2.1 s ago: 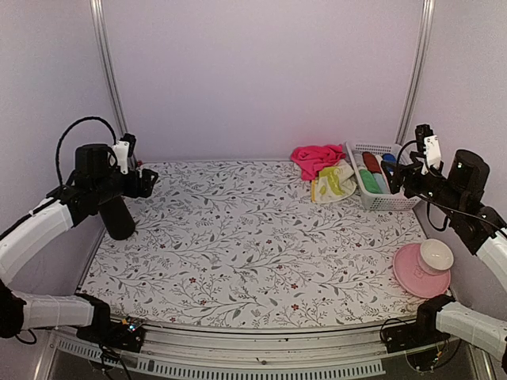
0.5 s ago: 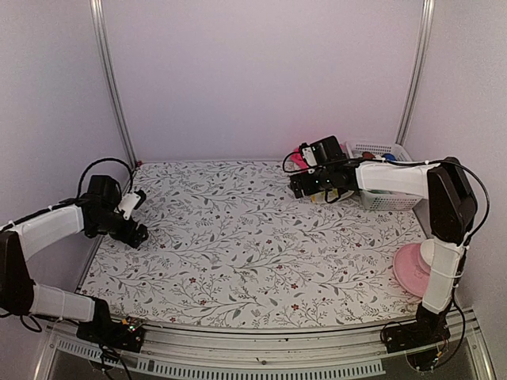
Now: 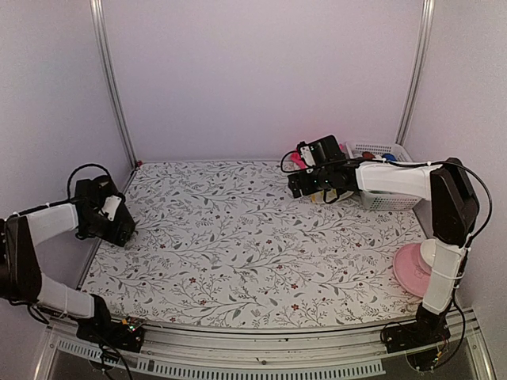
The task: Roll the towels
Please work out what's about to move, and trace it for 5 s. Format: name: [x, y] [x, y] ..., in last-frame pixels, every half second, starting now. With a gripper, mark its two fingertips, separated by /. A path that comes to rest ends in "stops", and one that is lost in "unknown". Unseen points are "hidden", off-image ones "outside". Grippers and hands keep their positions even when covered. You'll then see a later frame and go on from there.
black cylindrical cup: [113, 208] [128, 197] [142, 187] [157, 176] [169, 167] [171, 167] [165, 169] [165, 170] [170, 168] stops
green and white patterned towel: [333, 183] [333, 183] [333, 183] [333, 183] [333, 183] [333, 183] [333, 183] [333, 183] [333, 183] [333, 184] [319, 187]
robot's left gripper: [107, 228]/[129, 237] [114, 227]/[129, 233] [115, 214]/[130, 221] [110, 206]/[131, 214] [116, 186]/[137, 189] [146, 177]/[166, 184] [180, 174]/[197, 187] [186, 178]/[202, 188] [188, 184]/[202, 190] [185, 182]/[201, 188] [185, 178]/[198, 187]
robot's right gripper: [290, 185]/[316, 177] [290, 185]/[317, 177] [290, 185]/[317, 177] [290, 185]/[317, 177] [289, 186]/[316, 177] [292, 191]/[319, 182] [303, 187]/[331, 182] [305, 187]/[332, 184] [304, 194]/[327, 190] [311, 197]/[321, 195] [296, 196]/[296, 195]

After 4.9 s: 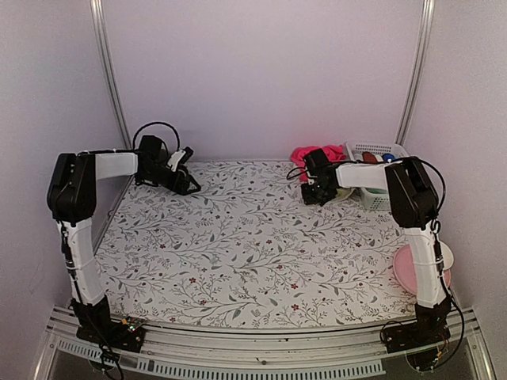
green and white patterned towel: [333, 184] [277, 193] [263, 192] [266, 191] [268, 192] [241, 206] [205, 224] [185, 233] [185, 233] [187, 230] [189, 229]
pink towel: [317, 160] [314, 172] [312, 175] [313, 176] [314, 176] [299, 183] [280, 191] [269, 198] [265, 197] [285, 191] [310, 186]
robot's left gripper: [185, 182]/[200, 189] [184, 173]/[192, 191] [202, 188]/[208, 214] [222, 181]/[231, 206] [241, 199]/[242, 203] [210, 168]/[210, 168] [150, 212]/[150, 212] [137, 216]/[137, 216] [139, 215]/[139, 215] [137, 215]/[137, 215] [135, 214]/[137, 216]
robot's right gripper: [309, 198]/[310, 198] [237, 191]/[238, 191] [237, 172]/[238, 172] [245, 177]/[246, 176] [251, 179]/[252, 178] [241, 179]/[241, 179] [186, 229]/[191, 224] [240, 194]/[258, 189] [263, 205]/[271, 202] [308, 171]/[309, 171] [316, 152]/[334, 149]

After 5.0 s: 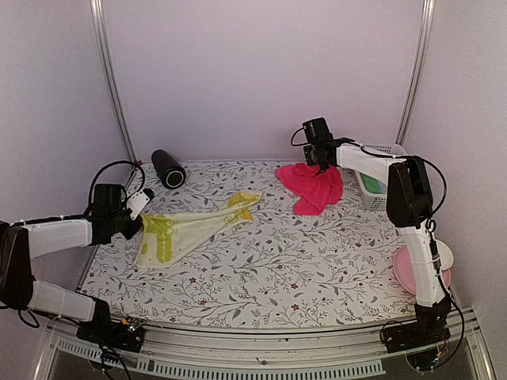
green and white patterned towel: [189, 229] [186, 230] [186, 230] [186, 230] [186, 230] [187, 230] [197, 227] [215, 222] [219, 221] stops
robot's left gripper: [133, 212]/[138, 217] [98, 199]/[120, 216] [104, 200]/[126, 215] [115, 206]/[134, 227] [117, 209]/[135, 229] [119, 211]/[137, 231] [131, 211]/[146, 235] [169, 235]/[172, 262] [169, 238]/[170, 264] [174, 247]/[171, 268] [175, 244]/[172, 263]
robot's right gripper: [313, 154]/[333, 150] [277, 185]/[300, 171] [248, 196]/[266, 187] [242, 225]/[254, 210] [242, 227]/[252, 213] [247, 218]/[247, 217] [256, 203]/[256, 202] [289, 185]/[290, 184] [295, 190]/[296, 189] stops

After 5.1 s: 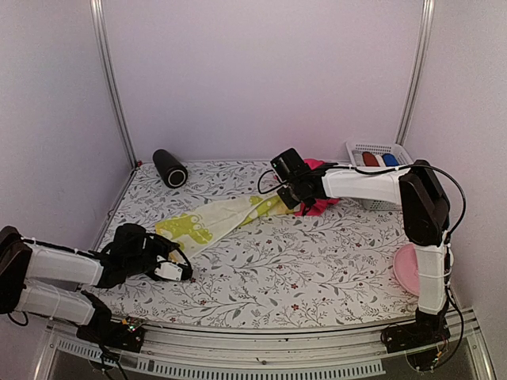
robot's left gripper: [178, 246]/[174, 264] [183, 251]/[180, 264] [184, 260]/[184, 260] [175, 210]/[175, 210] [150, 204]/[150, 204] stops
robot's right gripper: [295, 190]/[296, 189] [295, 190]/[296, 189] [294, 190]/[295, 190] [292, 189]/[293, 188] [289, 211]/[290, 210] [292, 215]/[298, 209] [280, 214]/[292, 205] [292, 187]/[305, 183] [308, 200]/[319, 199] [323, 187]/[335, 183] [290, 170]/[303, 169]

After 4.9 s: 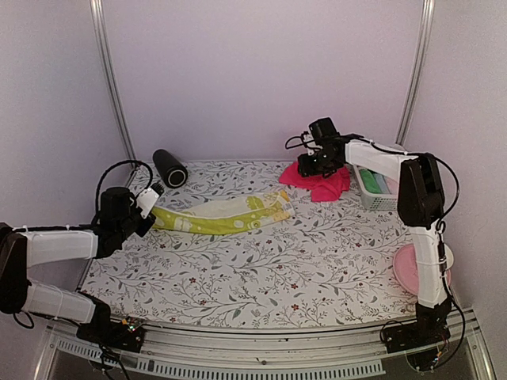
green and white patterned towel: [224, 215] [224, 215] [224, 215] [224, 216] [232, 206] [242, 201] [243, 219] [239, 221] [239, 221] [239, 228] [240, 231]
robot's left gripper: [147, 206]/[147, 206] [148, 206]/[148, 206] [148, 206]/[148, 206] [148, 206]/[148, 206] [149, 179]/[149, 179] [150, 167]/[150, 167] [159, 185]/[159, 185] [165, 190]/[165, 190] [166, 199]/[166, 199] [165, 213]/[165, 213] [166, 223]/[166, 223]
robot's right gripper: [298, 172]/[311, 170] [275, 196]/[286, 194] [275, 198]/[282, 197] [278, 198]/[279, 198] [289, 171]/[289, 171] [320, 155]/[321, 155] [303, 182]/[304, 181] [304, 174]/[305, 174] [297, 187]/[297, 187] [299, 197]/[299, 197] [308, 201]/[308, 200]

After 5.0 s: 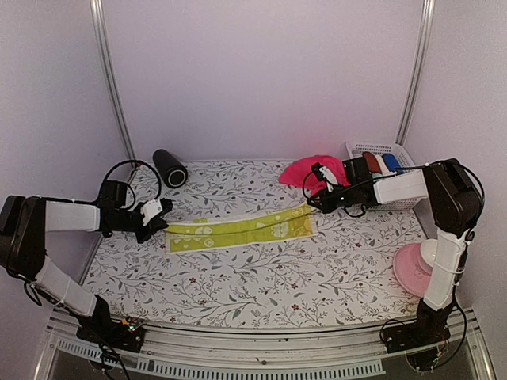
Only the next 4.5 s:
robot's left gripper: [166, 225]/[166, 225] [167, 237]/[167, 237] [167, 245]/[167, 246] [163, 233]/[164, 253] [158, 212]/[163, 232] [171, 215]/[174, 222] [166, 220]/[169, 226] [160, 211]/[168, 224] [167, 204]/[176, 221] [177, 228]/[183, 243]
robot's right gripper: [308, 202]/[308, 201] [308, 205]/[309, 205] [308, 214]/[310, 213] [307, 220]/[313, 217] [311, 215]/[317, 211] [297, 215]/[298, 215] [300, 233]/[301, 233] [300, 221]/[301, 221] [297, 209]/[299, 208] [302, 212]/[303, 212]

